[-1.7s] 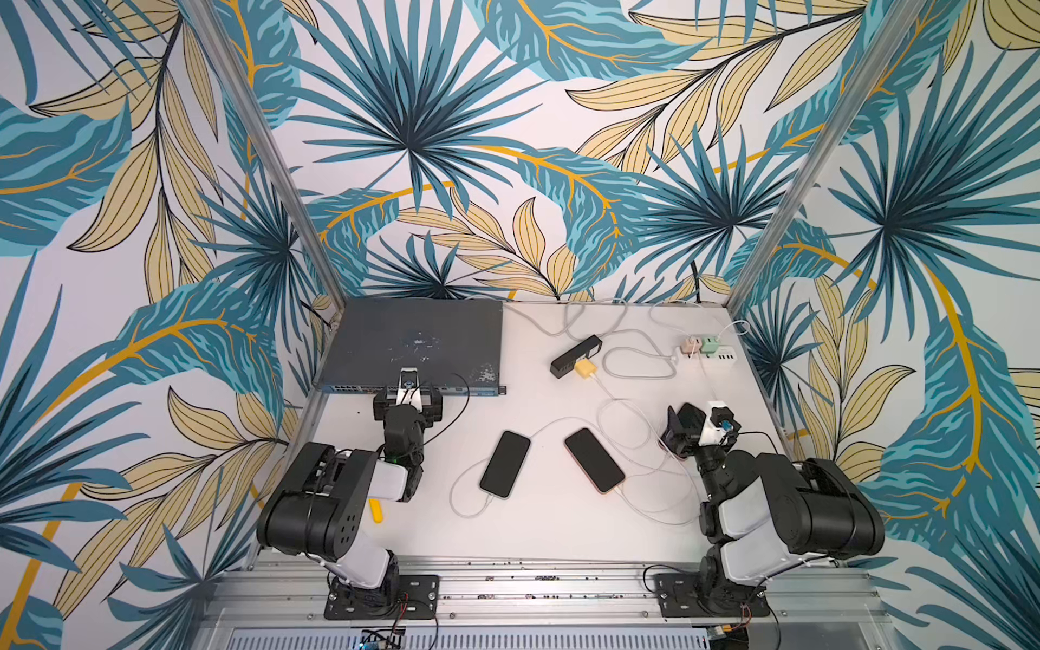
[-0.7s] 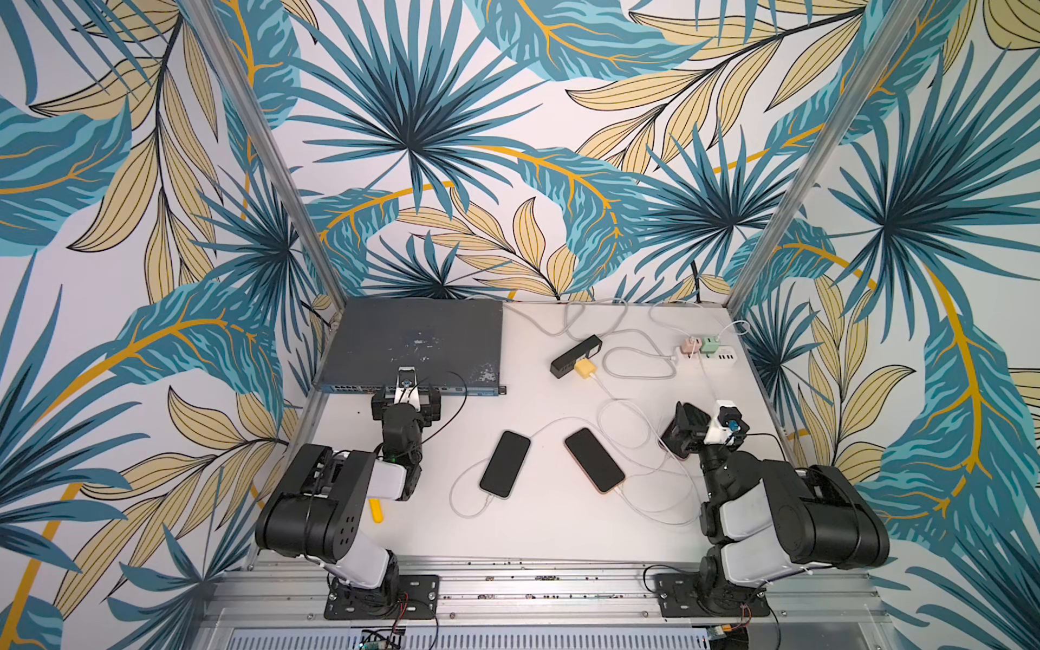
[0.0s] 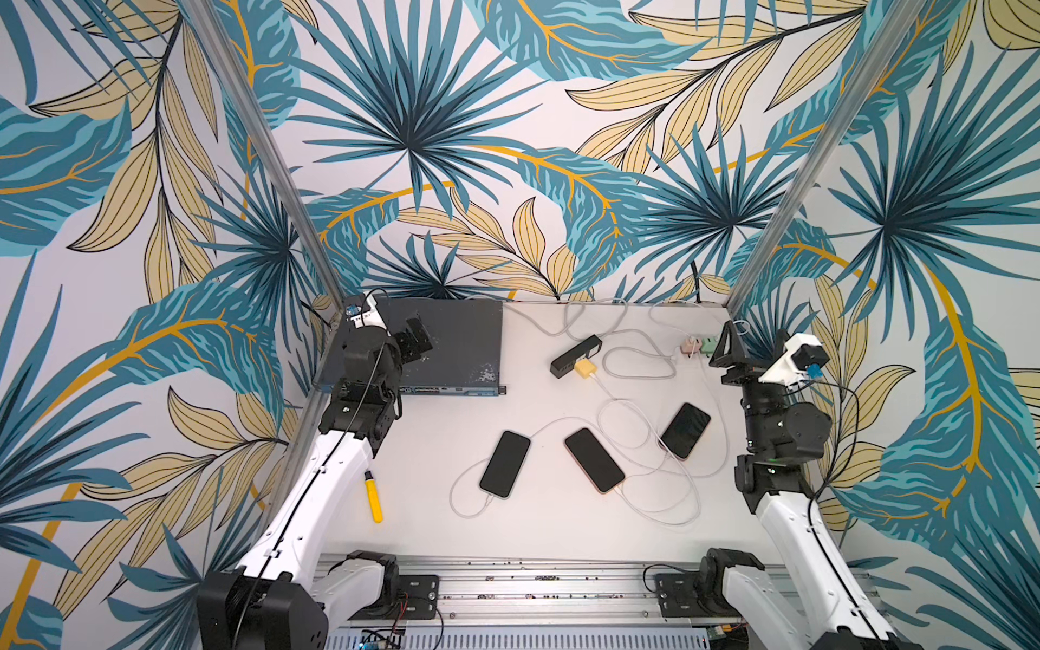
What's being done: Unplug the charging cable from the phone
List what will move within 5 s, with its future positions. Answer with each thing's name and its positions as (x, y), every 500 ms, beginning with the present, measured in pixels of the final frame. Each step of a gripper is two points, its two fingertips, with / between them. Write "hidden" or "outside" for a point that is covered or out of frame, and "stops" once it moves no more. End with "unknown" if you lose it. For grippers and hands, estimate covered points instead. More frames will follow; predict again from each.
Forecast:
robot's left gripper: (373, 329)/(417, 314) (422, 363)/(465, 353) (480, 411)/(523, 416) (491, 434)/(532, 443) (491, 441)/(530, 451) (490, 442)/(529, 453) (490, 445)/(529, 456) stops
robot's right gripper: (729, 322)/(779, 330) (684, 314)/(709, 320) (640, 351)/(668, 357) (610, 384)/(642, 386) (611, 403)/(643, 409) (608, 411)/(640, 418) stops

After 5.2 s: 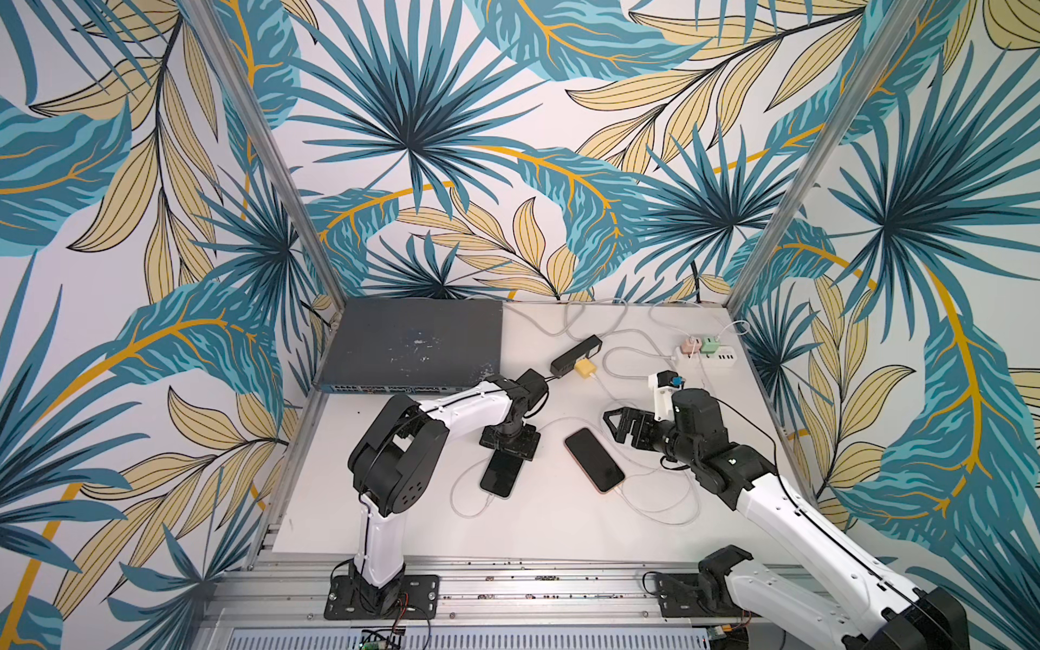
black phone with pale blue case: (505, 463) (510, 450) (517, 431) (523, 416) (531, 406) (536, 396) stops
robot's left gripper: (498, 448)/(528, 458) (503, 434)/(534, 444) (509, 415)/(540, 425) (516, 399)/(548, 409) (524, 393)/(556, 401) (528, 383)/(560, 390) (529, 381)/(561, 388) stops
robot's right gripper: (605, 416)/(639, 422) (605, 418)/(638, 425) (582, 430)/(608, 433) (541, 445)/(562, 444) (526, 446)/(541, 446) (519, 450)/(532, 451) (517, 445)/(526, 446) (515, 443)/(520, 444) (515, 444)/(517, 445) (513, 447)/(515, 447) (505, 452)/(506, 452)

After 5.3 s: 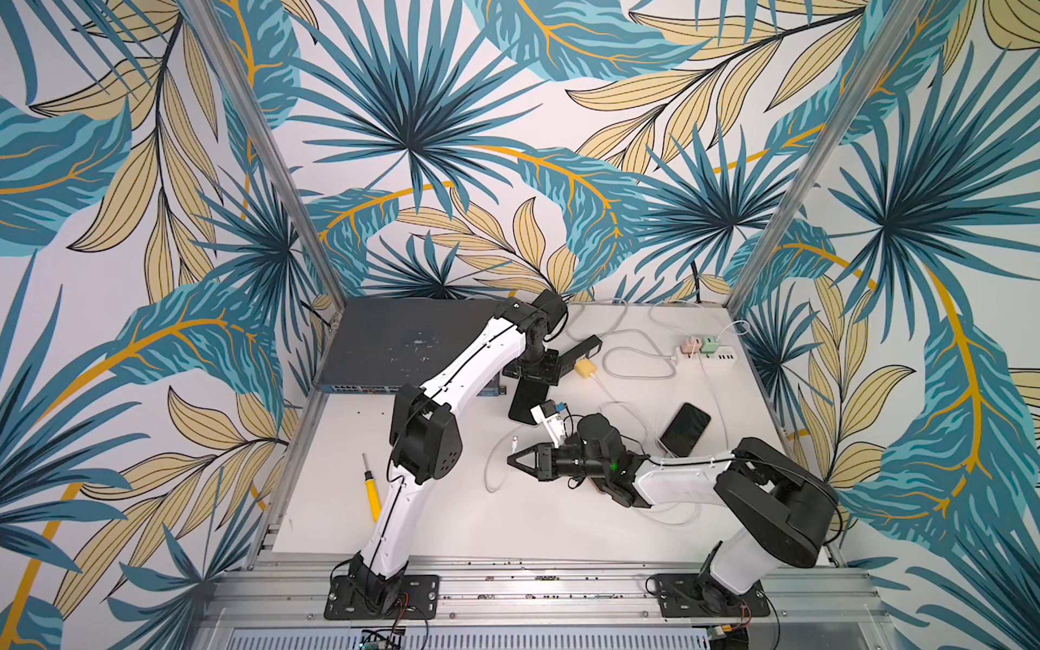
black phone with pale blue case: (531, 390) (511, 400) (485, 417) (458, 430) (451, 438) stops
robot's left gripper: (521, 377)/(553, 383) (502, 386)/(533, 392) (473, 405)/(505, 411) (444, 418)/(476, 422) (438, 427)/(470, 430) (436, 429)/(470, 432) (438, 415)/(475, 415) (457, 414)/(495, 417) (478, 416)/(517, 422) (496, 433)/(535, 439) (501, 436)/(539, 441)
robot's right gripper: (508, 461)/(509, 460) (539, 474)/(540, 474) (542, 472)/(543, 472) (542, 473)/(543, 473) (542, 472)/(543, 472) (541, 470)/(542, 470) (536, 466)/(541, 468) (535, 455)/(561, 456) (549, 443)/(583, 439) (583, 449)/(618, 442) (584, 470)/(620, 459)

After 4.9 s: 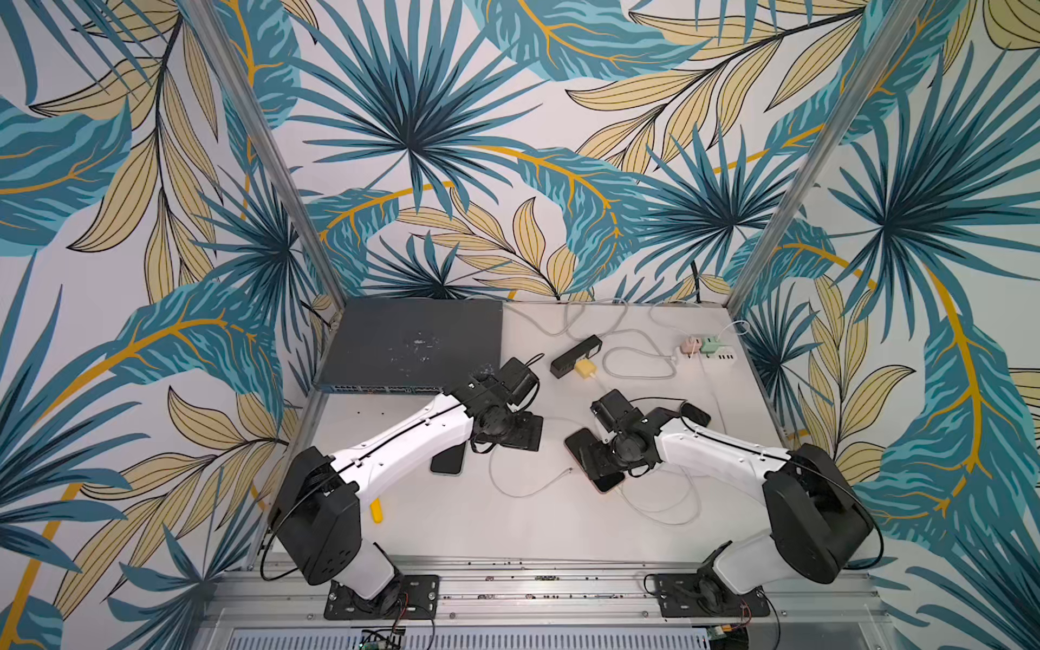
black phone with pink case: (595, 460) (595, 460) (595, 460) (595, 460) (595, 460) (591, 451) (588, 442) (584, 422) (579, 395) (577, 388) (577, 386)
robot's left gripper: (500, 436)/(538, 441) (502, 435)/(540, 440) (502, 439)/(539, 443) (503, 439)/(540, 443) (502, 440)/(539, 444) (503, 441)/(540, 445) (511, 443)/(547, 446) (525, 455)/(559, 457) (568, 458)/(599, 460) (590, 460)/(616, 460) (599, 460)/(617, 458)
robot's right gripper: (585, 468)/(621, 459) (583, 475)/(618, 463) (582, 472)/(616, 460) (581, 474)/(615, 461) (581, 471)/(612, 460) (582, 471)/(610, 459) (577, 455)/(606, 443) (574, 433)/(602, 422) (567, 403)/(596, 392) stops

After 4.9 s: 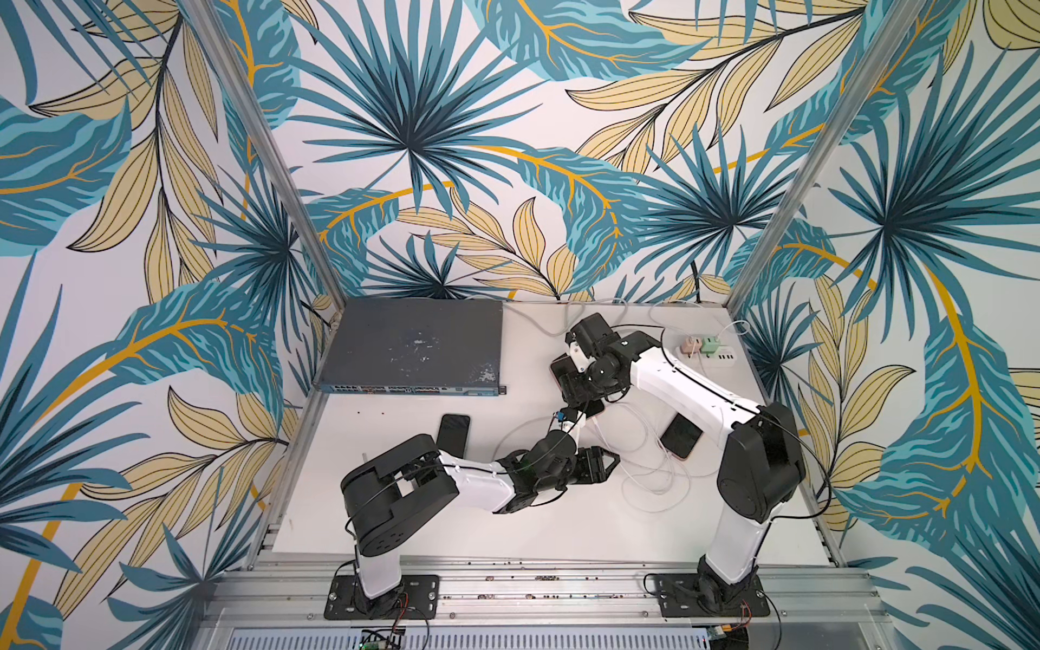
black phone with pink case: (577, 387) (577, 385) (577, 385) (577, 383) (576, 379) (574, 372) (575, 366) (577, 364) (558, 376) (533, 391) (526, 395)
robot's left gripper: (598, 459)/(618, 458) (602, 456)/(617, 455) (613, 455)/(614, 455) (619, 455)/(620, 455) (627, 461)/(628, 461) (622, 470)/(623, 470) (604, 479)/(622, 471) (579, 472)/(607, 469) (488, 450)/(520, 442) (452, 453)/(486, 443) (449, 456)/(483, 445)
robot's right gripper: (564, 398)/(593, 388) (564, 395)/(593, 386) (563, 395)/(591, 386) (563, 394)/(592, 385) (563, 389)/(592, 380) (561, 382)/(590, 373) (562, 374)/(591, 366) (563, 373)/(593, 365) (544, 387)/(573, 380) (519, 402)/(548, 396) (512, 403)/(541, 401)

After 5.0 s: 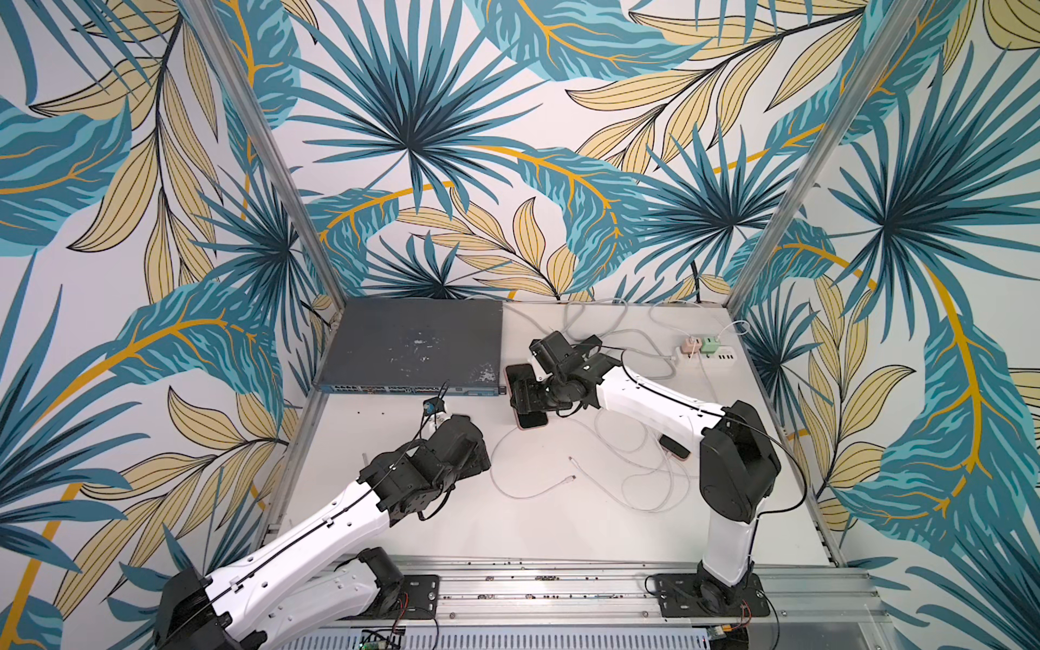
black phone with pink case: (526, 395) (528, 395) (497, 421) (476, 435) (474, 447) (494, 447) (483, 440) stops
robot's left gripper: (449, 456)/(483, 445) (451, 468)/(483, 457) (446, 470)/(477, 458) (433, 464)/(465, 451) (431, 465)/(463, 451) (431, 465)/(463, 451) (431, 465)/(463, 452) (432, 464)/(463, 451) (432, 463)/(463, 450) (421, 464)/(452, 450) (412, 466)/(443, 451)
robot's right gripper: (512, 403)/(541, 401) (512, 402)/(541, 401) (482, 428)/(511, 426) (462, 439)/(489, 444) (459, 448)/(487, 456) (478, 449)/(507, 456) (467, 441)/(496, 449) (468, 441)/(499, 449) (476, 432)/(504, 436) (488, 426)/(490, 426) (452, 417)/(454, 416)

